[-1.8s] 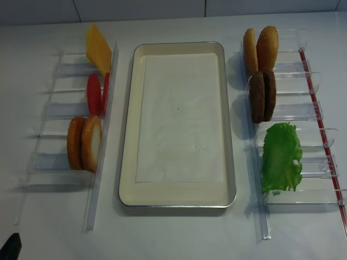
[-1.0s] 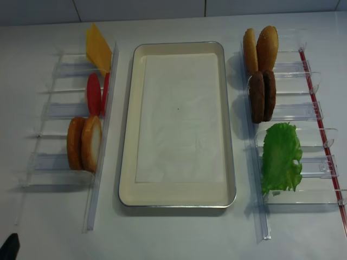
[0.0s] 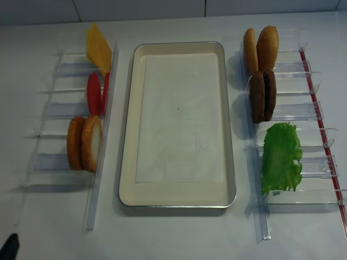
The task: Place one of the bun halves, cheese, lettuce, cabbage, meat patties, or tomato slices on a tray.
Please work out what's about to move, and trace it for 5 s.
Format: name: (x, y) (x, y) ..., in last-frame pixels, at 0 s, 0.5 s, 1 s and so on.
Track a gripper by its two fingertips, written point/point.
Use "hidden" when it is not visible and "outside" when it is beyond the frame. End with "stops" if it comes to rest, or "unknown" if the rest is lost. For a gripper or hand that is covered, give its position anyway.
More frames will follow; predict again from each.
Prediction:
black gripper: (17, 235)/(14, 234) (41, 212)/(38, 210) (70, 170)/(66, 170) (97, 135)/(88, 139) (105, 136)/(87, 140) (107, 140)/(87, 140) (104, 141)/(86, 141) (100, 141)/(86, 141) (97, 138)/(85, 138) (95, 136)/(84, 136) (100, 134)/(89, 135)

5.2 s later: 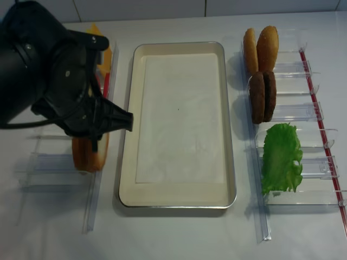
bun half with pale cut face: (98, 142) (140, 129) (174, 117) (188, 118) (196, 131) (188, 136) (186, 132) (185, 134) (184, 137) (184, 139) (182, 140)
black gripper: (102, 134)/(92, 134) (141, 123)/(131, 126) (172, 110)/(163, 114) (181, 113)/(173, 118) (187, 125)/(179, 131) (179, 129)/(172, 135) (177, 126)/(170, 132) (176, 128)/(170, 134) (176, 131)/(169, 137) (176, 132)/(169, 138) (179, 128)/(165, 141)

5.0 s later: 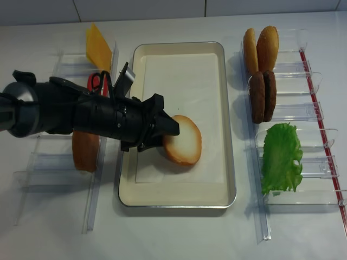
bun half with pale cut face: (182, 140) (183, 139) (180, 144) (178, 147) stops
black gripper: (179, 129)/(165, 141) (182, 119)/(165, 135) (171, 120)/(152, 132) (155, 108)/(133, 114) (102, 92)/(83, 96) (37, 81)/(24, 103) (12, 187)/(6, 196) (29, 247)/(25, 245) (32, 247)/(29, 245) (26, 241)/(22, 240) (19, 237)/(16, 236)

